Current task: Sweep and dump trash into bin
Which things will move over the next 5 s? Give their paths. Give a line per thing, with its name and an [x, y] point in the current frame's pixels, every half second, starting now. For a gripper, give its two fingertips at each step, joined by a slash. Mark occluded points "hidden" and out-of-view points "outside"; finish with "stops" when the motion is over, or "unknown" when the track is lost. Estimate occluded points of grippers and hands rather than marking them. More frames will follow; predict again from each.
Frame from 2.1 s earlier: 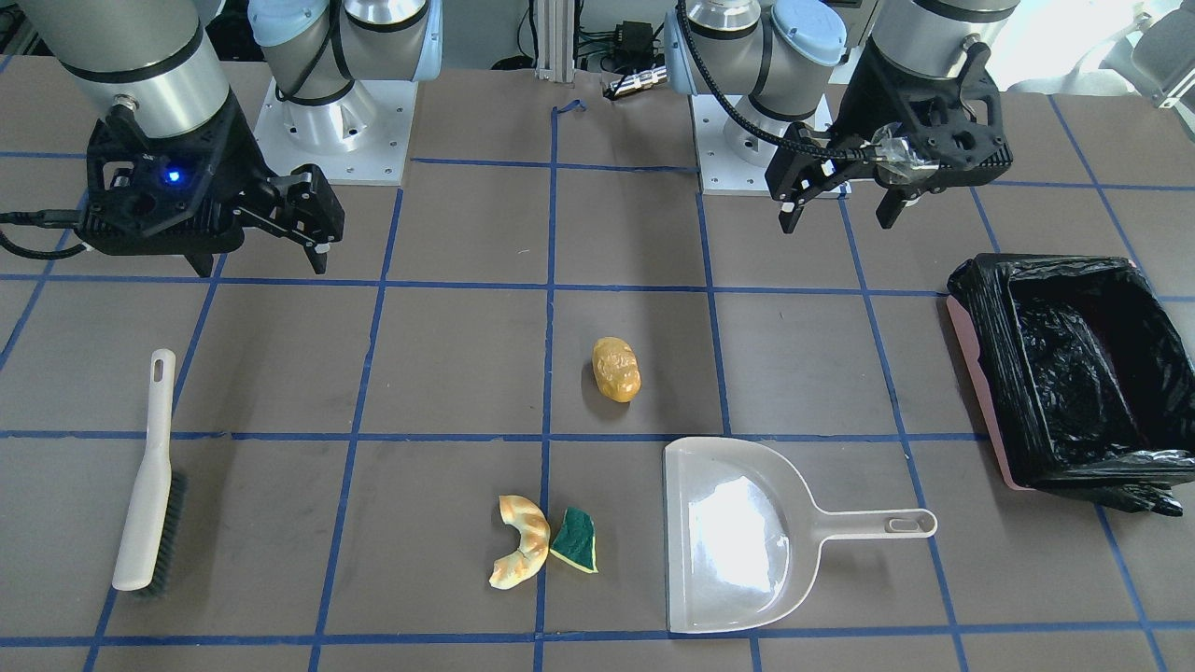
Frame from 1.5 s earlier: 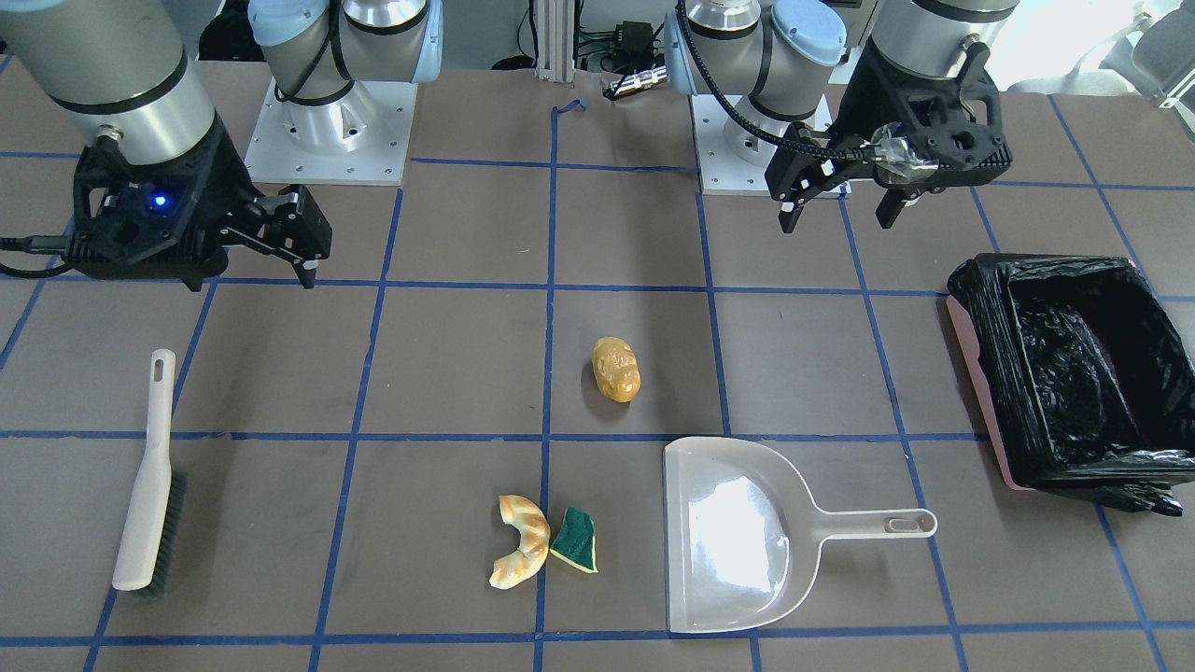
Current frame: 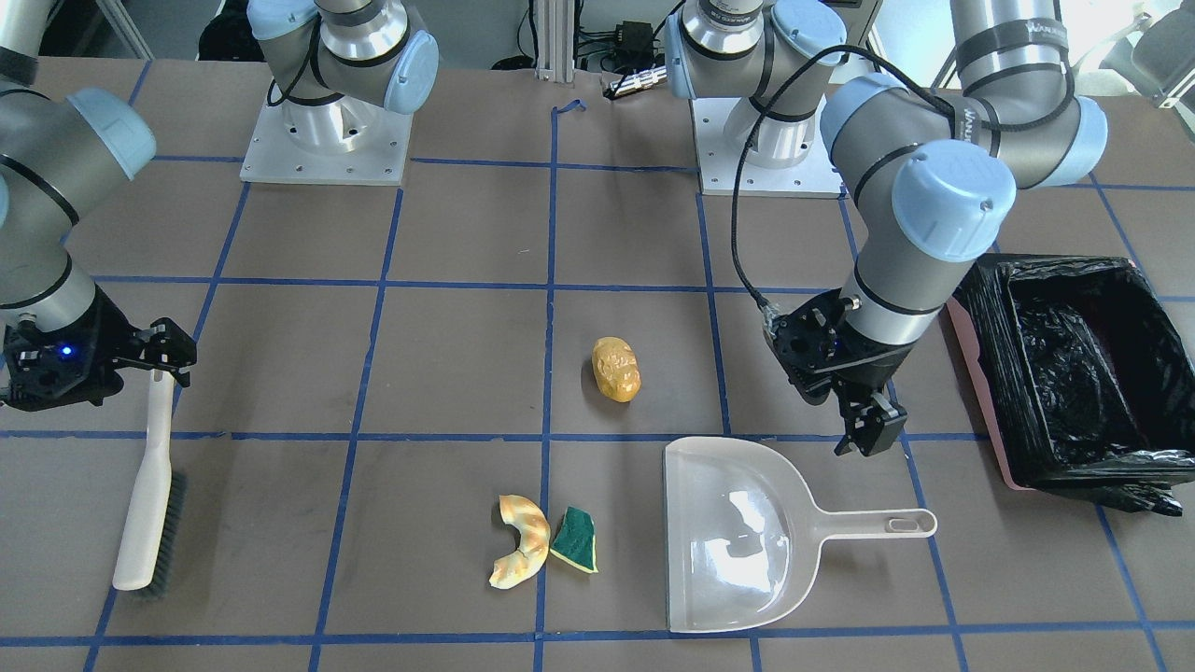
white hand brush: [149, 478] [149, 478] [149, 478] [157, 479] [190, 484] [224, 490] [288, 492] [392, 490] [465, 493] [515, 496] [583, 490]
curved croissant piece: [521, 541] [521, 541] [521, 541] [521, 541] [521, 541] [521, 541] [521, 541] [521, 541] [523, 542] [552, 543] [621, 541]
green and yellow sponge: [575, 539] [575, 539] [575, 539] [575, 539] [575, 539] [575, 539] [575, 539] [575, 539] [577, 539] [604, 540] [672, 541]
robot's left gripper: [837, 447]/[795, 383] [860, 522]/[844, 449] [870, 561]/[861, 487] [871, 559]/[858, 486] [861, 544]/[854, 505] stops
robot's right gripper: [184, 383]/[102, 399] [194, 383]/[121, 398] [199, 390]/[140, 403] [191, 398]/[155, 406] [175, 405]/[152, 409] [188, 402]/[165, 404] [337, 394]/[314, 395] [430, 396]/[409, 396] [493, 405]/[472, 406] [528, 416]/[508, 416] [616, 410]/[597, 410]

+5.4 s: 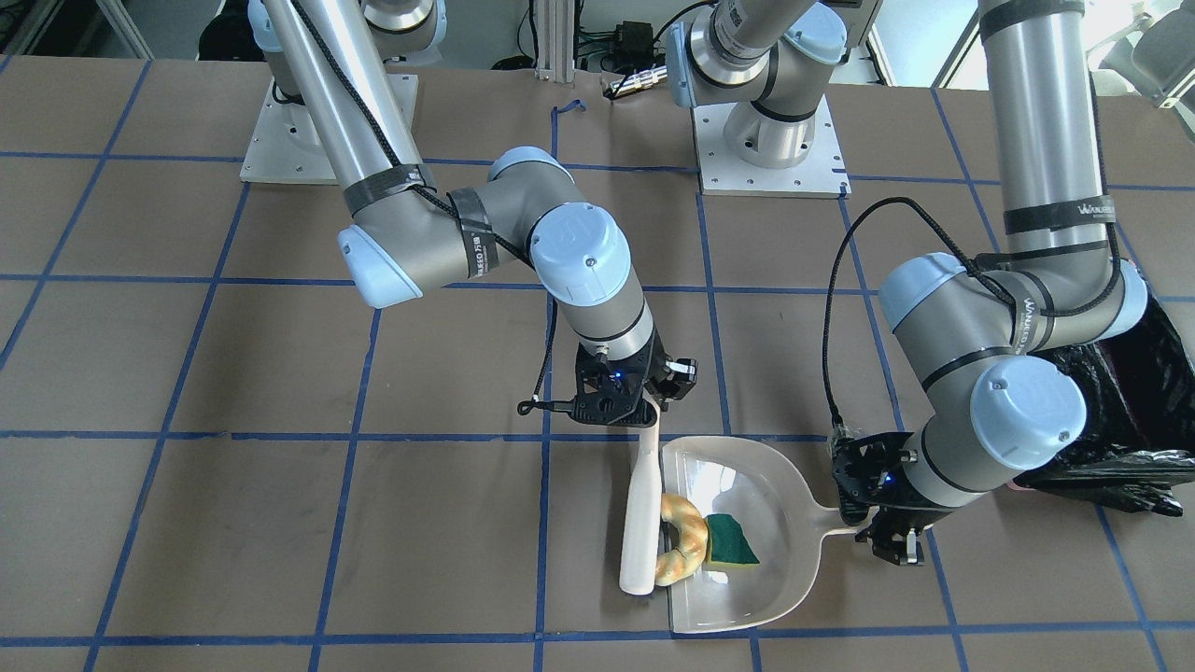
white hand brush: [642, 485] [629, 480] [578, 438] [503, 372] [528, 344] [560, 319] [601, 322] [642, 325] [654, 333] [636, 348] [619, 362]
white dustpan: [777, 532] [777, 532] [775, 530] [771, 527] [761, 454] [751, 376] stops
curved croissant piece: [680, 539] [690, 542] [692, 540] [687, 536] [682, 466] [676, 391] [690, 391] [704, 392] stops
green and yellow sponge: [730, 541] [739, 545] [741, 544] [738, 540] [729, 468] [721, 391] [731, 381] [741, 372] [748, 369] stops
yellow-brown potato: hidden hidden hidden [616, 370] [616, 370] [616, 370] [647, 379] [678, 389] [694, 396] stops
robot's left gripper: [859, 538]/[854, 513] [859, 538]/[854, 513] [860, 539]/[854, 513] [857, 532]/[852, 507] [857, 456]/[853, 433] [825, 383]/[822, 363] [810, 372]/[807, 353] [814, 376]/[811, 357] [821, 383]/[817, 364] stops
robot's right gripper: [663, 404]/[643, 403] [682, 393]/[661, 391] [594, 358]/[573, 355] [531, 289]/[511, 286] [549, 258]/[531, 255] [583, 252]/[566, 250] [617, 262]/[600, 260] [661, 265]/[643, 263] [697, 259]/[679, 258] [668, 274]/[650, 273] [636, 288]/[617, 287]

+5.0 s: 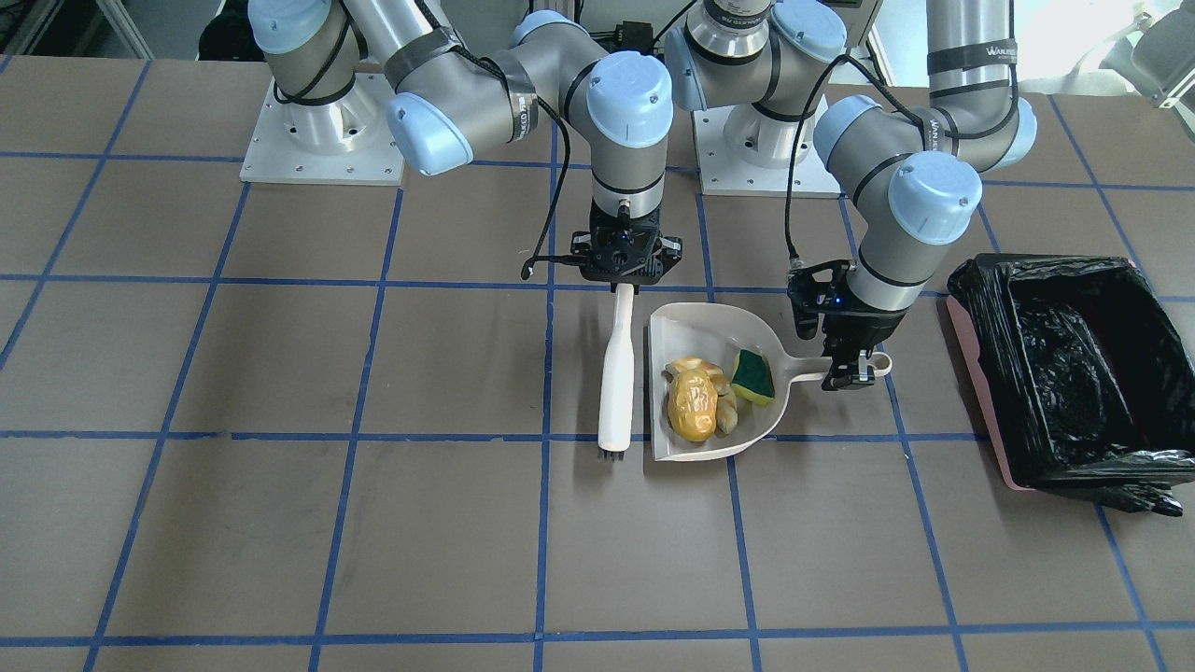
white hand brush: [618, 362] [451, 417] [284, 471] [169, 500] [115, 501] [140, 489] [145, 487] [149, 480] stops
white dustpan: [751, 379] [841, 354] [932, 328] [1038, 313] [1150, 309] [1187, 321] [1181, 321] [1159, 389] [1111, 459] [976, 497] [840, 534]
curved croissant piece: [711, 396] [804, 367] [896, 339] [1007, 321] [1127, 315] [1178, 330] [1061, 402] [1045, 401] [1044, 392] hidden hidden
green and yellow sponge: [752, 375] [845, 351] [937, 326] [1050, 306] [1171, 291] hidden [1098, 403] hidden hidden hidden hidden
yellow-brown potato: [693, 405] [806, 386] [919, 366] [1040, 352] [1159, 345] [1193, 356] [1071, 434] hidden hidden hidden hidden
robot's left gripper: [825, 388]/[822, 369] [867, 395]/[859, 374] [990, 369]/[977, 347] [1137, 329]/[1122, 308] outside outside outside outside outside [1050, 545]/[1034, 517] [902, 571]/[897, 544]
robot's right gripper: [635, 289]/[616, 287] [535, 322]/[515, 320] [338, 389]/[315, 388] [194, 422]/[171, 421] [158, 418]/[136, 416] [179, 410]/[159, 409] [185, 410]/[164, 409] [190, 409]/[159, 408] [195, 410]/[134, 409] [197, 409]/[136, 408] [210, 402]/[150, 400]

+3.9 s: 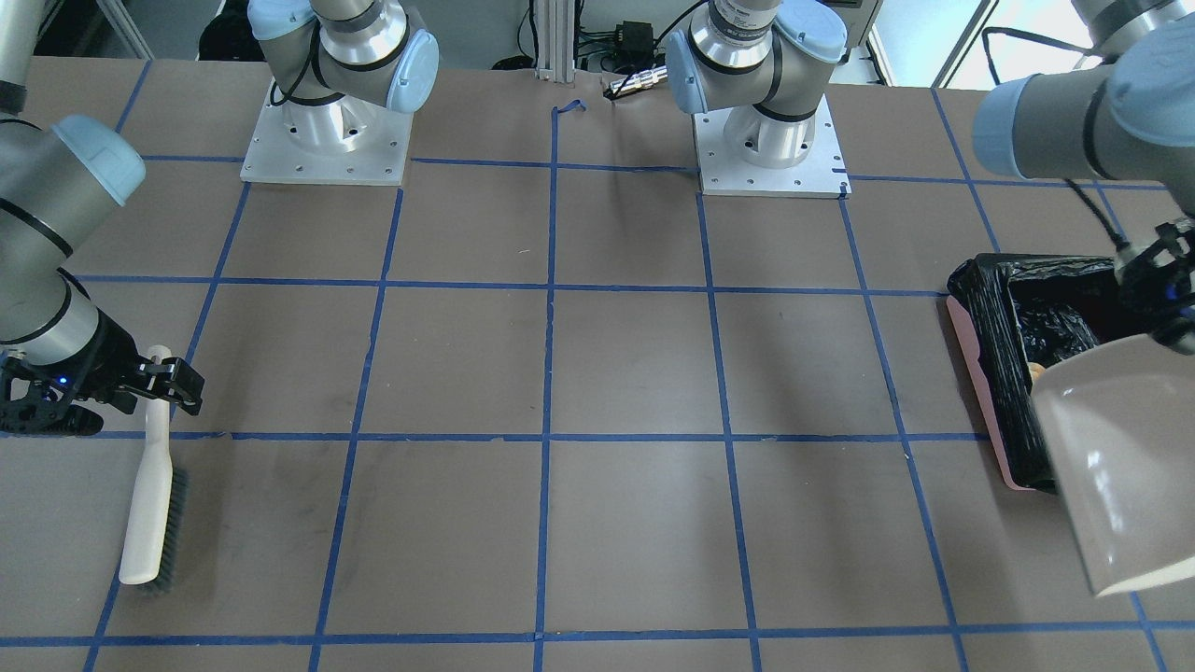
white dustpan: [1139, 452] [1003, 489] [868, 526] [797, 543] stops
robot's left gripper: outside [1112, 535]/[1093, 508] [914, 568]/[907, 541] [884, 571]/[880, 544] [880, 564]/[877, 537] [873, 558]/[869, 532] [865, 569]/[855, 494] [851, 482]/[826, 404] [826, 332]/[754, 279] [841, 268]/[750, 245] [872, 223]/[778, 220]
robot's right gripper: [195, 410]/[137, 409] [196, 410]/[135, 409] [208, 403]/[148, 402] [215, 402]/[154, 398] [209, 403]/[141, 399] [179, 376]/[100, 373] [234, 325]/[139, 327] [279, 258]/[177, 262] [302, 249]/[200, 254] stops

